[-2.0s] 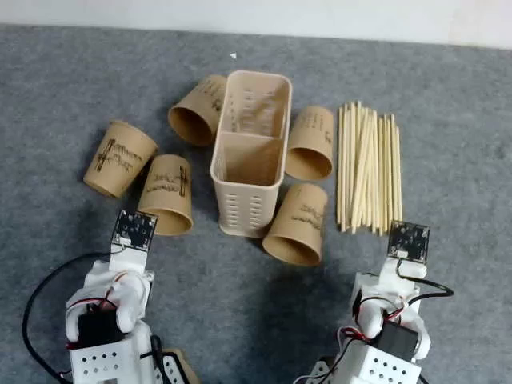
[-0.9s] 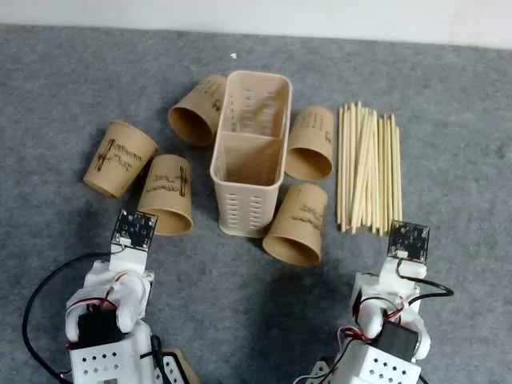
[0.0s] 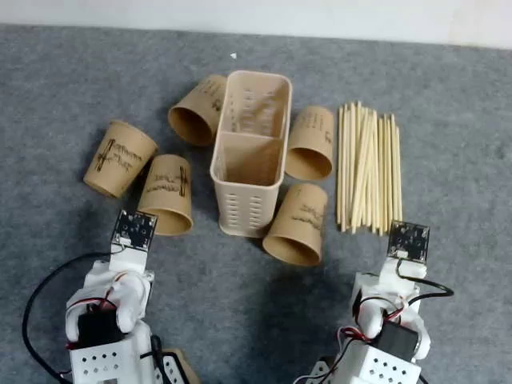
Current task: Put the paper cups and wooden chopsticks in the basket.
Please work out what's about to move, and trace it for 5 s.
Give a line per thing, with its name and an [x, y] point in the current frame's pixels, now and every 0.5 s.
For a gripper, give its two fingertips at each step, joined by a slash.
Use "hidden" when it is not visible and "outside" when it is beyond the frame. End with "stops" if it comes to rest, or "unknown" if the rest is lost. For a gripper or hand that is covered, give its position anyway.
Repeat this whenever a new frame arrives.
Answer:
brown paper cup: [296, 225] [296, 225] [296, 225] [296, 225] [296, 225] [296, 225] [296, 225] [294, 225] [298, 229] [301, 233] [305, 234]
left gripper: [130, 261]/[137, 262] [130, 261]/[137, 262] [130, 261]/[137, 262] [130, 261]/[137, 262] [123, 246]/[134, 248] [83, 210]/[110, 221] [77, 202]/[108, 218] [100, 189]/[135, 214] [108, 187]/[141, 214] [115, 185]/[148, 213] [117, 183]/[148, 211]
right gripper: [373, 273]/[380, 274] [373, 273]/[380, 274] [372, 273]/[379, 274] [369, 272]/[376, 273] [361, 256]/[369, 257] [349, 246]/[370, 243] [337, 234]/[366, 229] [304, 231]/[336, 217] [298, 240]/[329, 223] [292, 249]/[323, 230] [279, 263]/[309, 239]

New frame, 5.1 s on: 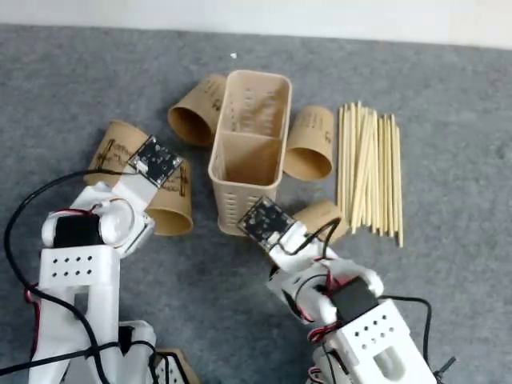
brown paper cup: [166, 195] [166, 195] [166, 195] [166, 188] [166, 145] [188, 99] [277, 100] [262, 106] [251, 97] [254, 101] [258, 104]
brown paper cup: [306, 234] [316, 233] [327, 221] [331, 216] [331, 216] [330, 214] [329, 212] [329, 212] [329, 203] [327, 157] [326, 111]
brown paper cup: [120, 158] [120, 158] [120, 158] [119, 158] [93, 163] [9, 210] [2, 283] hidden hidden hidden hidden
left gripper: [117, 182]/[147, 210] [116, 182]/[146, 210] [119, 184]/[150, 213] [138, 191]/[154, 204] [143, 151]/[151, 157] [161, 106]/[168, 110] [244, 105]/[251, 107] [212, 110]/[226, 112] [121, 99]/[160, 103] [94, 123]/[131, 123] [66, 147]/[102, 143]
right gripper: [276, 266]/[305, 242] [322, 234]/[341, 221] [341, 210]/[349, 206] [351, 206]/[358, 202] [351, 205]/[359, 202] [352, 204]/[360, 202] [353, 206]/[361, 204] [353, 206]/[361, 204] [353, 196]/[362, 195] [357, 151]/[367, 149] [360, 105]/[373, 103]

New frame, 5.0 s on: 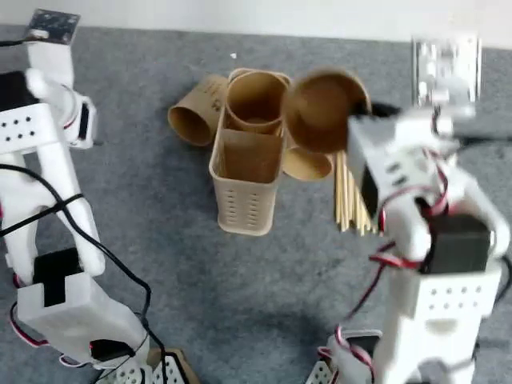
brown paper cup: [326, 111] [255, 85] [259, 98] stops
brown paper cup: [201, 110] [201, 110] [201, 110] [201, 110] [201, 110] [197, 99] [183, 74] [232, 84] [248, 85] [257, 84] [258, 91]
left gripper: [66, 147]/[102, 143] [68, 134]/[104, 132] [77, 128]/[110, 134] [117, 121]/[146, 131] [157, 114]/[183, 128] [171, 98]/[179, 102] [164, 75]/[171, 78] [203, 85]/[211, 89] [206, 79]/[222, 90] [200, 71]/[226, 88] [120, 84]/[155, 88]
right gripper: [360, 105]/[373, 103] [286, 83]/[294, 82] [286, 92]/[294, 90] [324, 136]/[340, 134] [362, 180]/[386, 178] [341, 220]/[368, 217] stops

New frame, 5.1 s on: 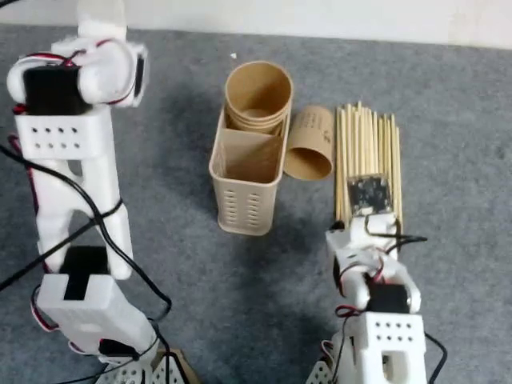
brown paper cup: [309, 143] [308, 143] [307, 143] [308, 141] [317, 130] [302, 116] [280, 101] [258, 86] [260, 77] [252, 93] [252, 96]
left gripper: [101, 87]/[138, 89] [100, 129]/[134, 131] [99, 171]/[131, 172] [98, 204]/[128, 206] [100, 206]/[130, 208] [101, 206]/[132, 208] [103, 206]/[133, 209] [105, 206]/[135, 209] [108, 205]/[138, 209] [110, 206]/[140, 210] [108, 200]/[139, 204]
right gripper: [339, 221]/[365, 218] [331, 199]/[355, 193] [323, 177]/[345, 169] [319, 156]/[339, 146] [335, 134]/[344, 130] [323, 119]/[331, 116] [304, 105]/[312, 103] [285, 92]/[293, 90] [286, 86]/[294, 83] [262, 102]/[287, 94] [265, 106]/[292, 97]

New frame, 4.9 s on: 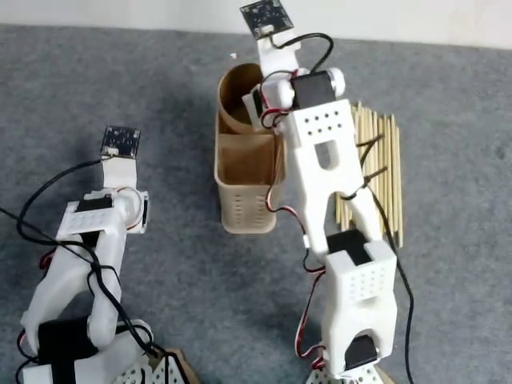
wooden chopstick: [399, 186] hidden [399, 186] hidden [400, 184] [406, 171] [416, 122] [362, 69] [272, 84] [255, 132] [243, 178]
wooden chopstick: [394, 173] hidden [394, 173] [394, 173] [395, 173] [399, 160] [406, 100] [356, 62] [268, 78] [258, 115] [274, 146]
wooden chopstick: [390, 178] hidden [390, 178] [390, 178] [392, 177] [398, 165] [415, 122] hidden hidden hidden [258, 186]
left gripper: [110, 206]/[140, 210] [99, 175]/[133, 177] [102, 202]/[135, 203] [107, 204]/[139, 206] [108, 205]/[139, 206] [108, 205]/[139, 206] [108, 205]/[139, 206] [108, 205]/[139, 206] [109, 205]/[140, 206] [110, 205]/[141, 206] [116, 203]/[147, 206]
right gripper: [261, 107]/[287, 98] [284, 99]/[309, 93] [387, 175]/[415, 173] [386, 181]/[411, 179] [389, 180]/[410, 178] [398, 163]/[406, 162] [403, 101]/[412, 102] [351, 53]/[363, 53] [262, 80]/[277, 78] [265, 128]/[293, 121] [321, 107]/[374, 98]

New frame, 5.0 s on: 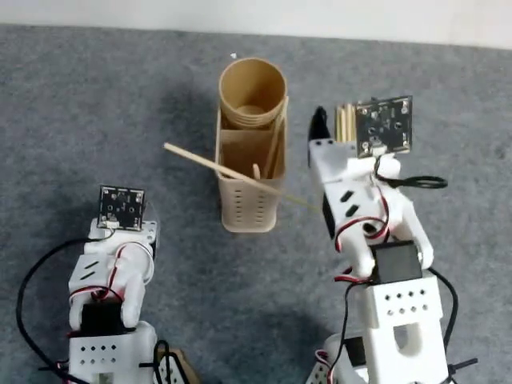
wooden chopstick: [243, 178] [221, 260] [218, 271] stops
wooden chopstick: hidden hidden [386, 172] [387, 171] [388, 165] [380, 48] [288, 36] [262, 42] [265, 73] [290, 104] [305, 114]
wooden chopstick: hidden hidden [381, 177] [383, 175] [385, 169] [377, 52] [284, 42] [256, 48] [259, 78] [284, 109] [298, 119]
right gripper: [321, 107]/[374, 98] [357, 148]/[394, 147] [377, 159]/[401, 159] [381, 162]/[395, 162] [384, 154]/[392, 155] [374, 58]/[383, 58] [279, 24]/[295, 22] [249, 35]/[264, 34] [252, 69]/[268, 66] [278, 110]/[295, 106] [293, 130]/[311, 126]

